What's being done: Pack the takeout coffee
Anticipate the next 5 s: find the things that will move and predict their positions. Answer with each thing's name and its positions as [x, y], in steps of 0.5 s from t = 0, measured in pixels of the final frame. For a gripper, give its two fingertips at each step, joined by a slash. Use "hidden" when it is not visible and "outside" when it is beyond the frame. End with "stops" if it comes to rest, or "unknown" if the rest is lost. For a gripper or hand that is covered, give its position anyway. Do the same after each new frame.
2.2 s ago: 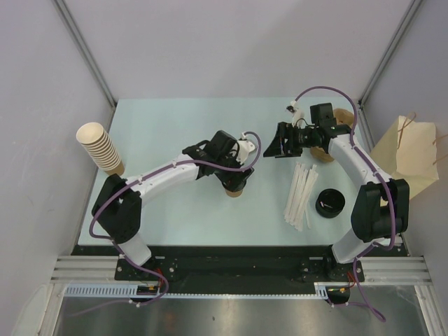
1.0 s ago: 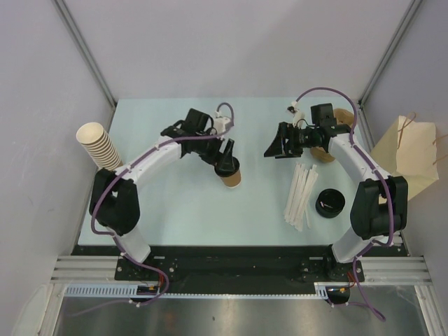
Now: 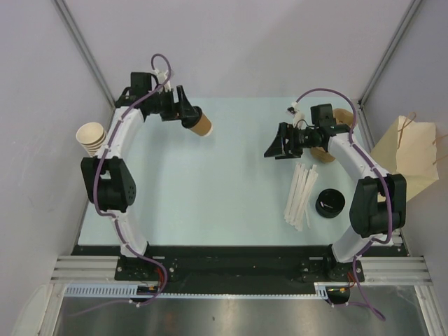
brown coffee cup with black lid: [197, 122] [172, 127] [171, 131] [170, 132] [170, 132] [170, 132] hidden hidden hidden hidden hidden
paper bag with handles: [400, 162] [400, 162] [400, 162] [400, 162] [400, 162] [400, 162] [400, 162] [400, 162] [400, 162] [400, 162] [399, 115]
robot's left gripper: [184, 117]/[197, 114] [163, 119]/[180, 121] [162, 123]/[179, 125] [160, 124]/[180, 127] [158, 119]/[179, 121] [172, 96]/[194, 109] [185, 131]/[203, 145] [191, 133]/[209, 147] stops
robot's right gripper: [265, 155]/[275, 157] [264, 155]/[274, 157] [264, 155]/[274, 158] [264, 155]/[274, 157] [270, 149]/[280, 150] [305, 135]/[320, 133] [321, 138]/[336, 136] [398, 130]/[425, 132] [390, 147]/[414, 152] [396, 152]/[396, 152] [408, 124]/[408, 124]

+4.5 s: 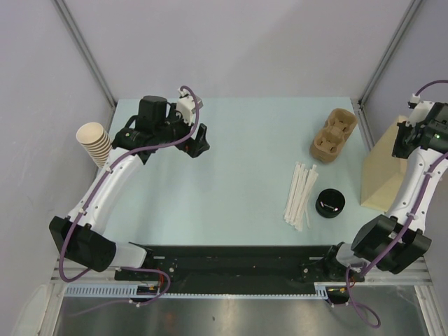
paper bag with handles: [400, 162] [399, 110] [312, 106] [231, 132] [235, 133] stops
robot's left gripper: [191, 132]/[209, 146] [192, 131]/[210, 145] [181, 131]/[198, 137] [177, 132]/[194, 137] [174, 133]/[191, 136] [174, 133]/[191, 136] [174, 130]/[191, 133] stops
robot's right gripper: [397, 152]/[397, 152] [405, 115]/[405, 115] [313, 98]/[313, 98] [239, 130]/[239, 130] [233, 140]/[237, 134] [228, 127]/[241, 109] [365, 92]/[380, 93] [352, 129]/[359, 132] [338, 129]/[343, 131] [342, 133]/[346, 135] [342, 137]/[344, 138]

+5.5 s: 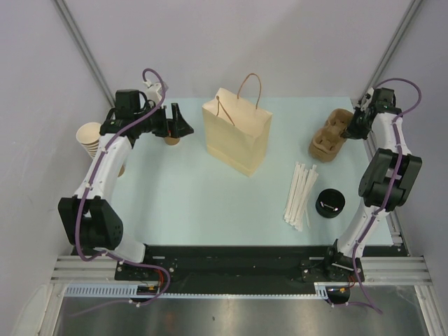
brown pulp cup carrier: [333, 132] [340, 129] [334, 129] [334, 131] [334, 132] [334, 132] [334, 132] [337, 129] [340, 126] [343, 124] [340, 118]
robot's left gripper: [176, 128]/[193, 130] [176, 129]/[193, 131] [176, 129]/[193, 131] [177, 130]/[193, 131] [177, 130]/[193, 131] [177, 130]/[193, 131] [177, 130]/[193, 131] [177, 130]/[193, 131] [177, 130]/[193, 131] [177, 103]/[196, 110] [256, 79]/[271, 100]
robot's right gripper: [343, 136]/[343, 136] [350, 133]/[350, 133] [342, 133]/[342, 133] [344, 135]/[346, 136] [343, 134]/[347, 135] [343, 136]/[347, 137] [344, 137]/[344, 137] [347, 133]/[347, 133] [349, 128]/[349, 128] [352, 127]/[352, 127] [349, 124]/[349, 124]

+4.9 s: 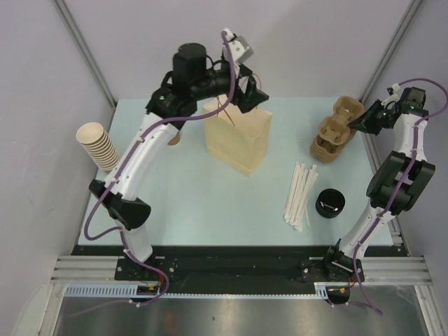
brown pulp cup carrier: [342, 121] [333, 103] [281, 123] [275, 134] [275, 136] [265, 138] [252, 139] [220, 113] [204, 96] [201, 91] [200, 88]
robot's left gripper: [252, 72]/[267, 95] [246, 80]/[262, 101] [236, 82]/[249, 104] [244, 97]/[254, 115] [248, 109]/[254, 120] [251, 116]/[251, 116] [227, 116]/[227, 116] [175, 91]/[175, 91] [165, 89]/[165, 89] [166, 86]/[166, 86] [165, 84]/[165, 84]
robot's right gripper: [350, 125]/[350, 125] [345, 109]/[345, 109] [293, 121]/[293, 121] [286, 132]/[286, 132] [287, 133]/[287, 133] [287, 133]/[287, 133] [311, 94]/[332, 80] [257, 112]/[274, 99] [262, 111]/[262, 111] [263, 133]/[264, 132] [261, 102]/[274, 95]

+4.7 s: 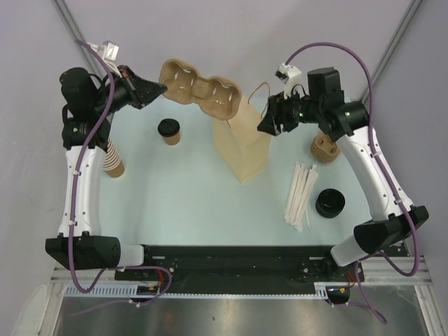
paper bag with handles: [242, 137] [242, 137] [242, 140] [258, 158] [254, 162] [235, 176] [233, 191] [235, 195] [235, 195] [235, 193] [234, 187]
brown pulp cup carrier: [200, 90] [200, 87] [199, 85] [199, 86] [198, 85] [198, 84] [197, 84] [195, 88] [179, 89] [176, 90] [175, 92]
robot's left gripper: [166, 86]/[166, 86] [165, 84]/[165, 84] [164, 82]/[164, 82] [164, 83]/[164, 83] [164, 82]/[164, 82] [163, 81]/[163, 81] [163, 81]/[163, 81] [164, 86]/[164, 86] [146, 91]/[146, 91] [146, 93]/[146, 93] [130, 82]/[130, 82]
robot's right gripper: [259, 127]/[270, 121] [259, 102]/[270, 96] [267, 117]/[267, 117] [269, 126]/[269, 126] [254, 120]/[254, 120] [245, 128]/[245, 128] [262, 140]/[273, 149] [266, 102]/[277, 90] [235, 148]/[235, 126] [232, 155]/[230, 144] [238, 143]/[238, 143]

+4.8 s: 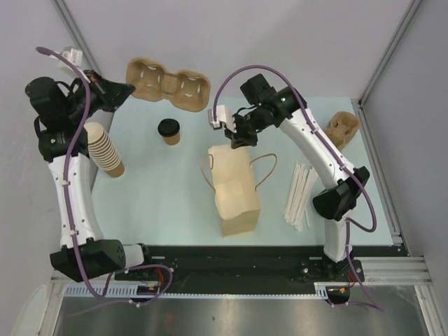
paper bag with handles: [234, 189] [234, 181] [233, 173] [233, 167] [236, 169] [238, 171] [238, 173] [236, 173] [229, 175] [222, 177] [222, 177]
brown pulp cup carrier: [168, 85] [189, 109] [211, 133] [229, 153] [237, 161] [238, 168] [238, 172] [237, 174] [230, 176] [225, 177] [225, 179]
robot's left gripper: [134, 86]/[134, 86] [154, 96]/[154, 96] [207, 136]/[207, 136] [210, 135]/[210, 135] [229, 149]/[229, 149] [233, 158]/[233, 158] [231, 162]/[231, 162] [231, 160]/[231, 161] [228, 152]/[234, 168] [231, 136]/[240, 159] [216, 121]/[228, 143]
robot's right gripper: [233, 147]/[233, 147] [246, 135]/[246, 135] [245, 136]/[245, 136] [242, 136]/[242, 136] [241, 139]/[241, 139] [240, 140]/[240, 140] [240, 139]/[240, 139] [243, 137]/[243, 137] [242, 135]/[242, 135] [243, 138]/[243, 138] [248, 144]/[248, 144]

